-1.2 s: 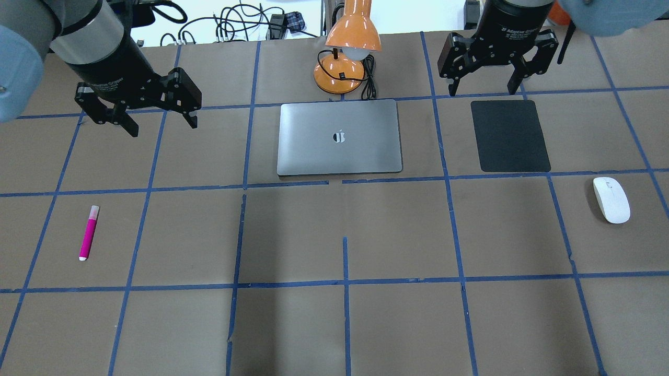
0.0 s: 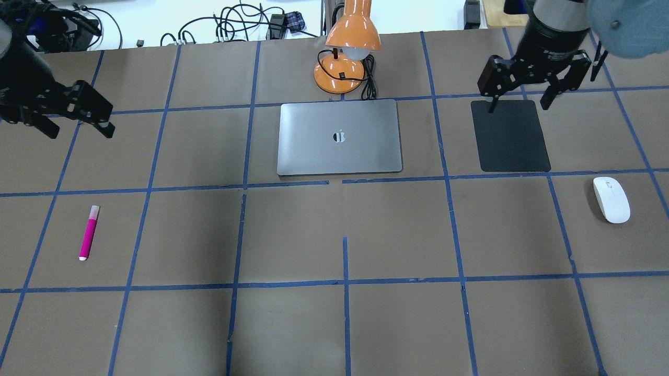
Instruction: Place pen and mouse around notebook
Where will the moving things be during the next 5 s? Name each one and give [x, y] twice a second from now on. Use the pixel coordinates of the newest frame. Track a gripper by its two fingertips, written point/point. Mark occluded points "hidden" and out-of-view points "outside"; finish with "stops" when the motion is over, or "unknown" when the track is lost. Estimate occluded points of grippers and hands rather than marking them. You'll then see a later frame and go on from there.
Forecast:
white computer mouse: [612, 200] [612, 200] [612, 200] [612, 200] [612, 198] [606, 178] [544, 136] [514, 127] [509, 135] stops
robot's left gripper: [57, 134]/[108, 134] [15, 182]/[59, 184] [33, 225]/[72, 226] [53, 232]/[89, 233] [70, 235]/[87, 236] [74, 236]/[85, 237] [71, 233]/[83, 234] [75, 235]/[87, 235] [81, 240]/[92, 239] [84, 240]/[91, 240] [80, 233]/[87, 232]
robot's right gripper: [491, 110]/[542, 107] [565, 156]/[606, 149] [589, 185]/[627, 177] [594, 198]/[631, 191] [596, 200]/[623, 195] [591, 176]/[615, 171] [529, 128]/[554, 125] [500, 126]/[523, 124] [496, 133]/[521, 130] [493, 111]/[531, 106] [449, 95]/[498, 88]

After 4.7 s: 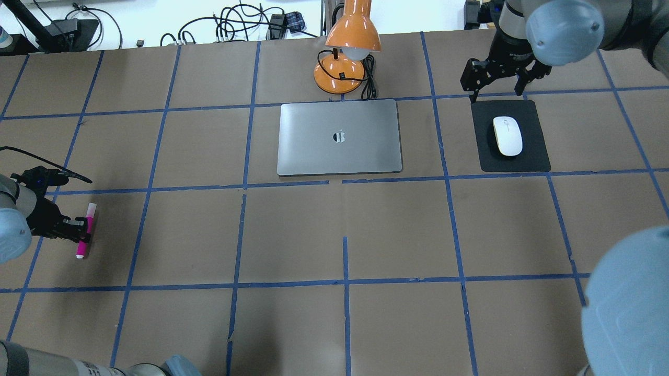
pink marker pen: [86, 231] [98, 216] [172, 183] [258, 188] [308, 207] [339, 219] stops
robot's left gripper: [82, 239]/[88, 238] [92, 222]/[99, 219] [175, 188]/[181, 184] [271, 194]/[274, 188] [332, 213]/[333, 207] [350, 224]/[350, 218] [343, 225]/[348, 199] [282, 198]/[317, 171] [176, 151]/[229, 143] [142, 131]/[195, 128] [139, 130]/[193, 127]
robot's right gripper: [475, 100]/[517, 94] [445, 95]/[498, 88] [445, 107]/[500, 102] [441, 97]/[494, 91] [442, 101]/[494, 94] [439, 102]/[491, 97] [438, 106]/[490, 102] [440, 105]/[492, 101] [444, 106]/[497, 101] stops

